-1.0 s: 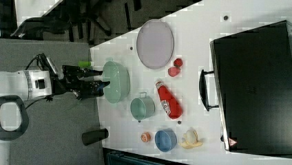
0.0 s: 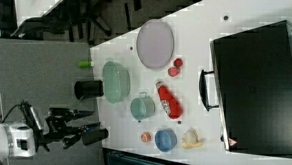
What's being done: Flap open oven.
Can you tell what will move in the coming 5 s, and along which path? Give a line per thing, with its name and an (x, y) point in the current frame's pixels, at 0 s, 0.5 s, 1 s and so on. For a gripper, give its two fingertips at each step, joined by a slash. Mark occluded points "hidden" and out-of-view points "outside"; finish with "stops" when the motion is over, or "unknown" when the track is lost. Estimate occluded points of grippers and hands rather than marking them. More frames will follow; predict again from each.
oven door with black handle: (214, 90) (214, 90) (214, 90) (214, 90) (214, 90) (214, 90) (214, 90) (212, 90) (209, 89) stops
black robot gripper: (94, 112)/(100, 124) (111, 112)/(115, 119) (134, 109)/(138, 113) (167, 101)/(172, 104) (189, 96)/(195, 98) (199, 96)/(204, 97) (210, 95)/(214, 95) (207, 93)/(211, 93) (201, 91)/(203, 90) (199, 92)/(202, 91) (198, 93)/(200, 92)

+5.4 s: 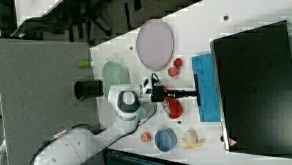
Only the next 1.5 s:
black robot gripper: (197, 94)/(199, 93) (159, 82)/(161, 84) (134, 92)/(137, 95) (120, 97)/(123, 101)

